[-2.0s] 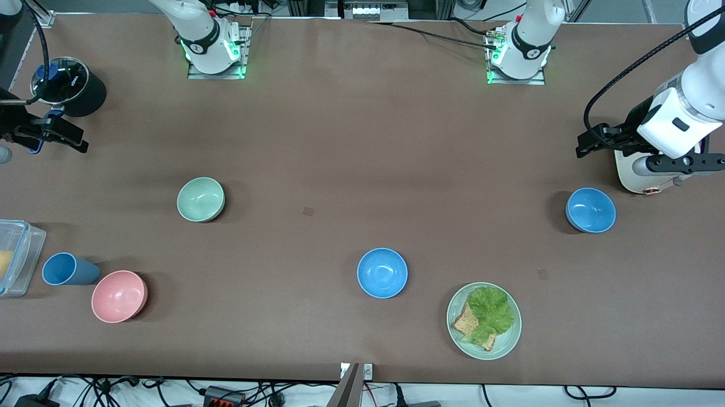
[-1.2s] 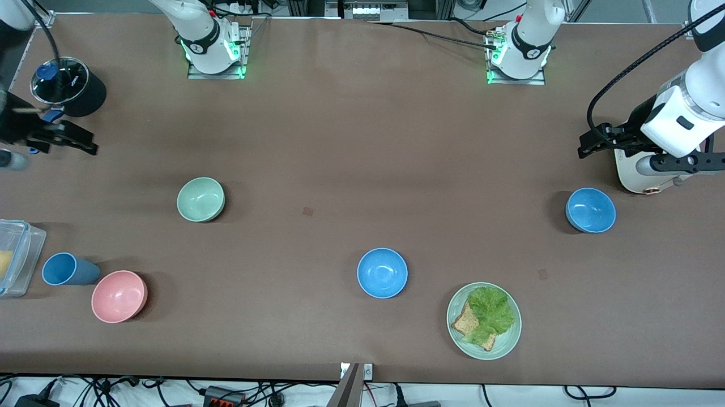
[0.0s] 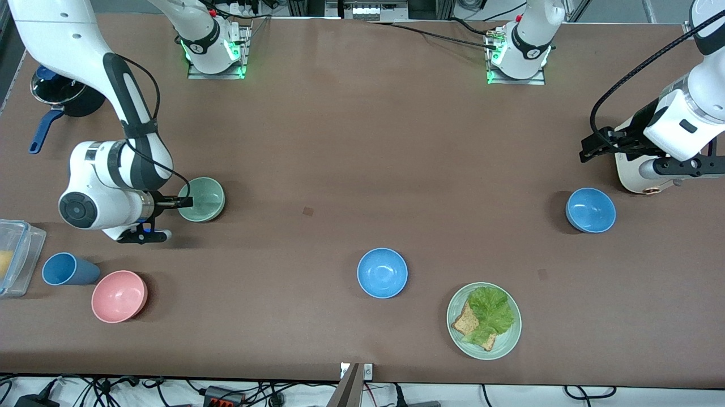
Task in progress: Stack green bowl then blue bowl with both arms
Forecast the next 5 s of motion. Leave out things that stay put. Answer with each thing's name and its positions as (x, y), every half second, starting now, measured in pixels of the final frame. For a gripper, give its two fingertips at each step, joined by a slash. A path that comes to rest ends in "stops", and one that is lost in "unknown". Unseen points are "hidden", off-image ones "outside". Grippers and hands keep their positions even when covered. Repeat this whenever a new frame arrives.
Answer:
green bowl: (201, 200) (203, 200) (207, 200) (264, 188) (322, 176) (378, 164) stops
robot's left gripper: (583, 158)/(625, 157) (583, 159)/(625, 158) (584, 160)/(626, 158) (585, 160)/(627, 159) (589, 163)/(631, 161) (588, 171)/(630, 168) (581, 180)/(621, 177) (590, 196)/(628, 195) (594, 213)/(628, 222) (604, 223)/(636, 234) (602, 209)/(632, 220)
robot's right gripper: (157, 201)/(187, 201) (174, 199)/(185, 199) (183, 200)/(185, 200) (256, 196)/(258, 196) (334, 172)/(336, 172) (355, 161)/(356, 161) (351, 164)/(359, 164) (315, 172)/(347, 179) (235, 195)/(272, 206) (152, 214)/(191, 223) (55, 200)/(97, 207)

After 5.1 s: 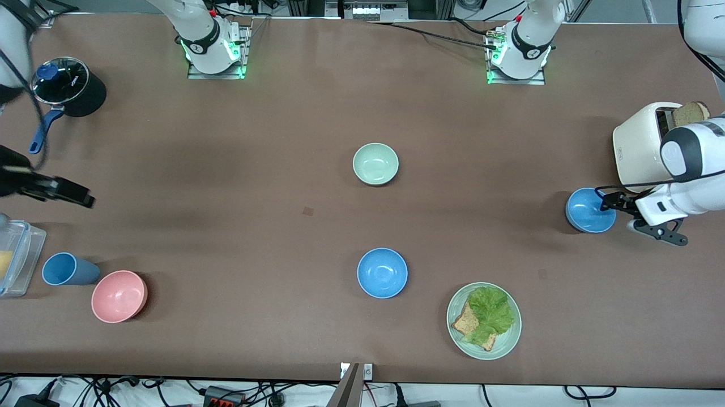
blue bowl: (590, 210) (590, 210) (590, 210) (587, 207) (584, 205) (563, 199) (523, 187) (450, 176) (395, 168) (389, 161) (387, 159)
robot's left gripper: (603, 209)/(634, 219) (604, 206)/(630, 216) (599, 208)/(621, 217) (602, 212)/(610, 215) (603, 214)/(604, 215) (586, 212)/(588, 213) (543, 194)/(544, 194) (463, 173)/(465, 172) (413, 160)/(414, 160) (406, 154)/(408, 154) (405, 155)/(406, 154)
robot's right gripper: (48, 197)/(91, 203) (27, 174)/(72, 178) (32, 158)/(77, 161) (47, 148)/(90, 150) (44, 143)/(88, 145) stops

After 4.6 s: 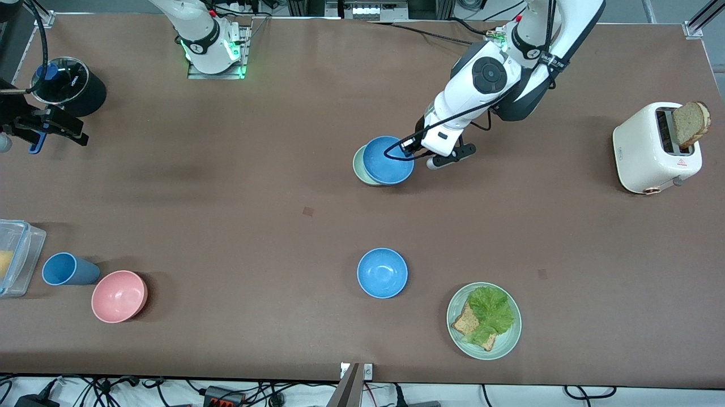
robot's left gripper: (406, 154)/(407, 154) (405, 155)/(406, 154) (401, 149)/(402, 149) (409, 159)/(410, 159) (399, 159)/(400, 159) (397, 158)/(400, 157) (400, 162)/(412, 158) (421, 171)/(435, 167) (461, 181)/(478, 179) (504, 196)/(524, 197) (540, 201)/(559, 204)

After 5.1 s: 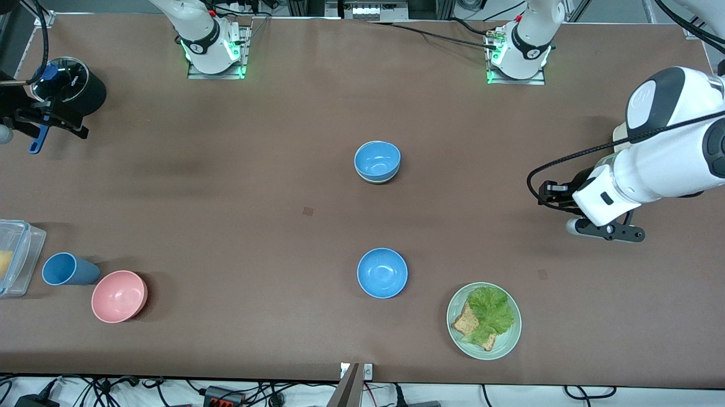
robot's left gripper: (540, 201)/(559, 204) (559, 197)/(583, 200) (570, 181)/(613, 185) (586, 183)/(628, 186) (584, 174)/(628, 178) (593, 171)/(637, 174) (592, 166)/(636, 169) (593, 167)/(637, 169) (590, 171)/(633, 172) stops

